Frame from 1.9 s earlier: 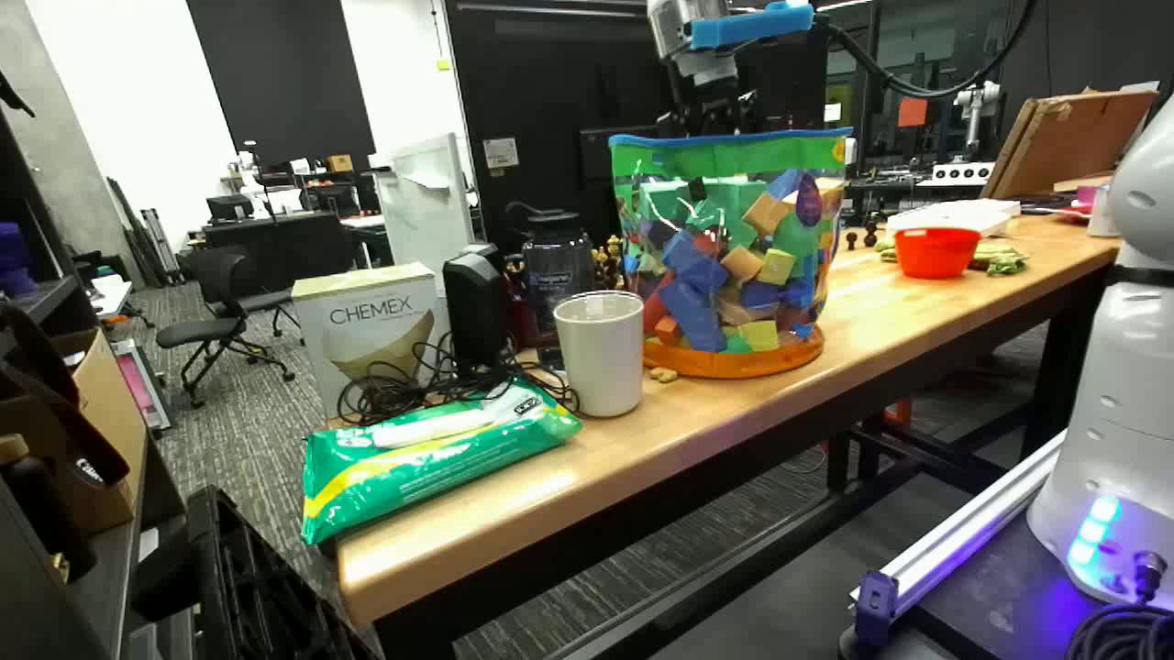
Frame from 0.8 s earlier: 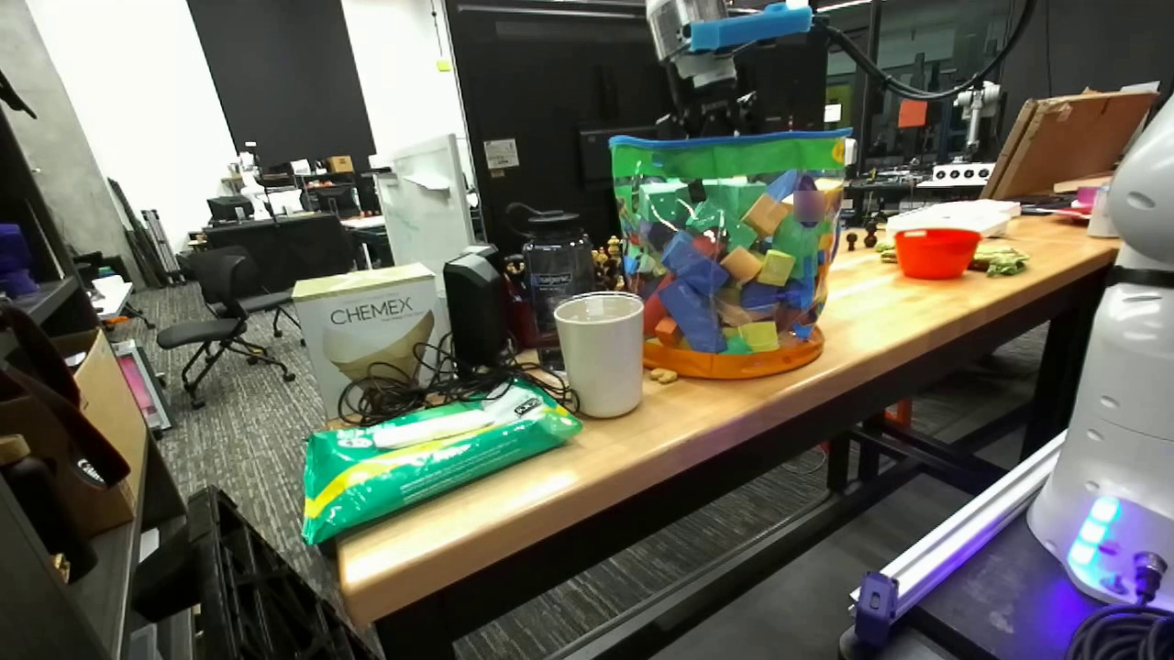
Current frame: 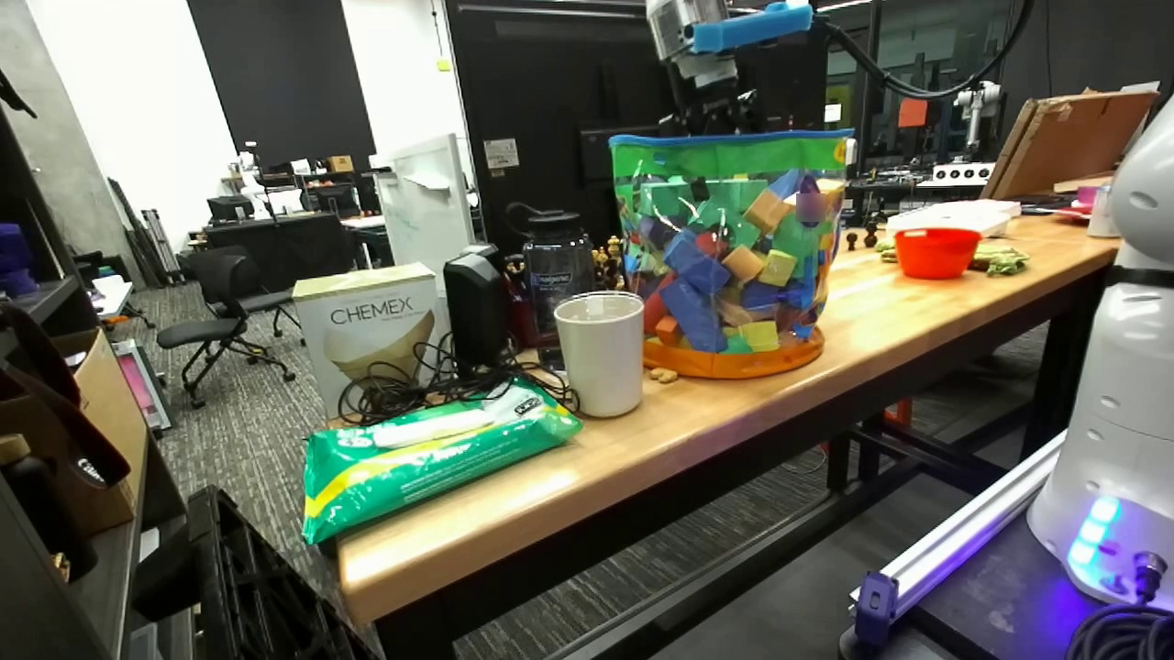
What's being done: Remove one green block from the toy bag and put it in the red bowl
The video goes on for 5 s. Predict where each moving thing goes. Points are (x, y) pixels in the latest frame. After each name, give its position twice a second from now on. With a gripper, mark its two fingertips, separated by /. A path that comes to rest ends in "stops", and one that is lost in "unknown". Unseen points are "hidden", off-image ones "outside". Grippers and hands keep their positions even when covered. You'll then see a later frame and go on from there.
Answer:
long green block: (704, 202) (703, 202) (703, 202) (703, 202) (704, 202) (707, 196) (711, 167) (716, 132) (746, 105) (783, 120) (811, 122)
gripper: (755, 182)/(707, 201) (756, 172)/(709, 193) (758, 154)/(711, 174) (759, 178)/(711, 190) (760, 199)/(720, 206) (754, 200)/(725, 205) (752, 187)/(722, 192) (762, 145)/(730, 149) (799, 113)/(762, 114) (836, 148)/(797, 144) (856, 160)/(817, 150)

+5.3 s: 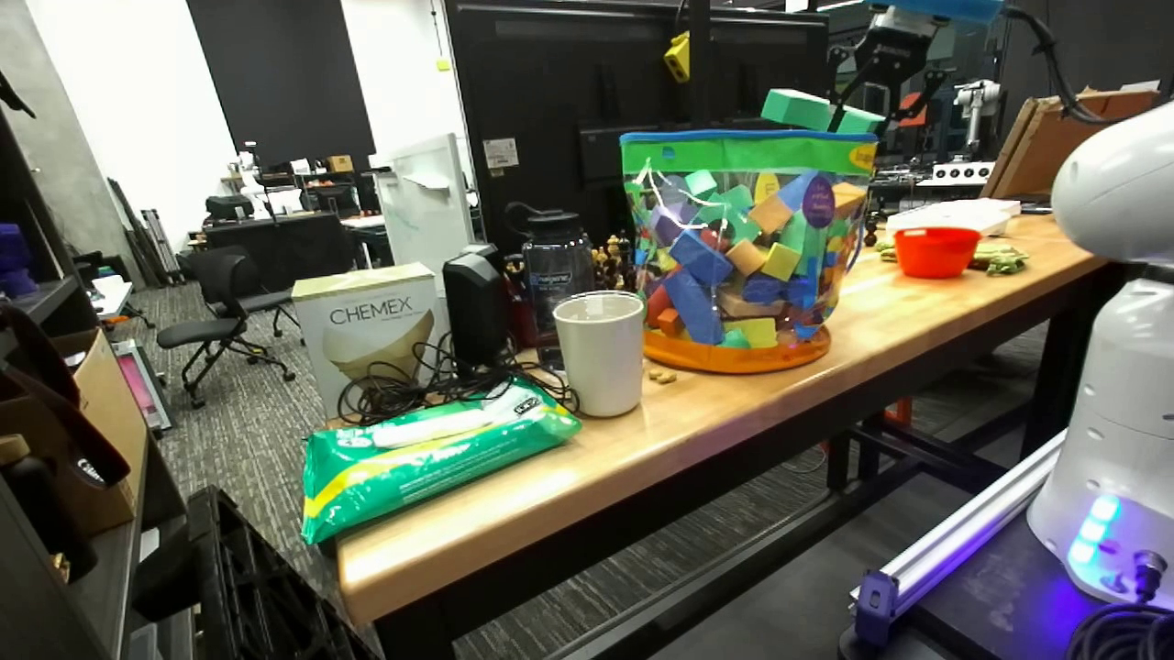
long green block: (824, 115) (851, 76) (871, 103) (890, 146) (909, 184) (935, 189) (940, 177) (907, 178) (892, 183) (897, 202) (914, 212)
gripper: (871, 149)/(831, 138) (899, 107)/(858, 93) (911, 151)/(873, 139) (930, 178)/(893, 168) (948, 213)/(913, 205) (972, 220)/(938, 212) (999, 192)/(962, 186) (947, 193)/(914, 190) (930, 196)/(898, 194) (939, 215)/(908, 214) (957, 224)/(926, 224)

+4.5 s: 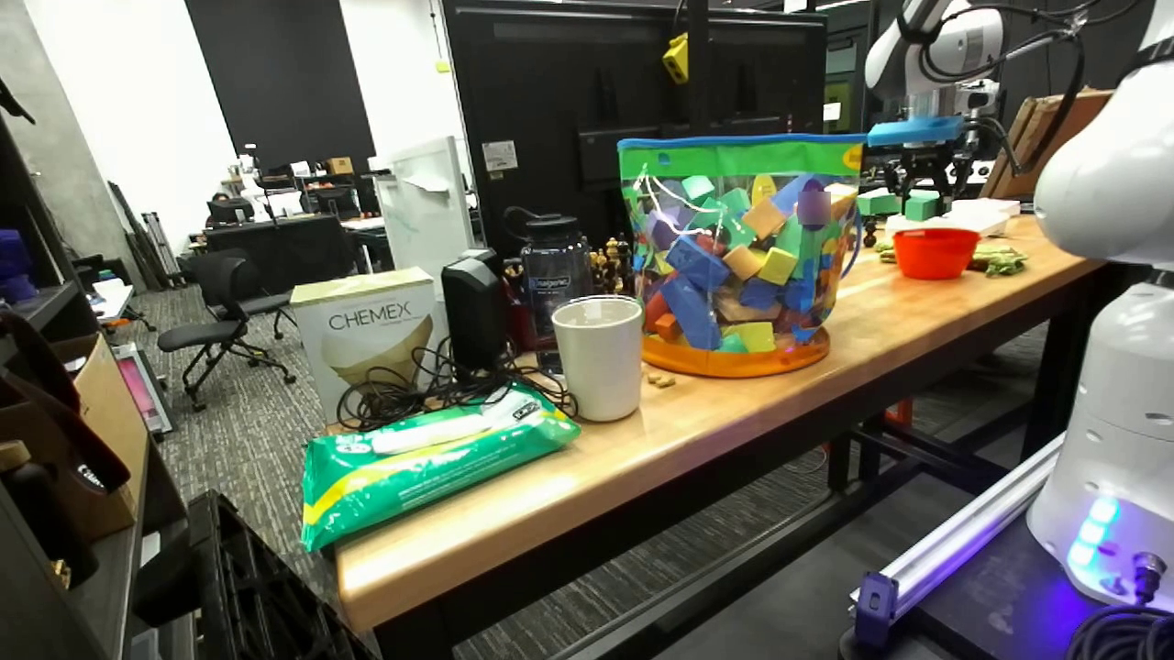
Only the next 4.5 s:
long green block: (897, 203) (915, 213) (928, 219) stops
gripper: (940, 215)/(909, 215) (959, 225)/(927, 224) (969, 231)/(937, 230) (978, 228)/(928, 225) (968, 209)/(917, 209) (946, 175)/(893, 178) (946, 151)/(892, 153) (955, 133)/(898, 133) (960, 126)/(902, 126) (967, 121)/(908, 119)

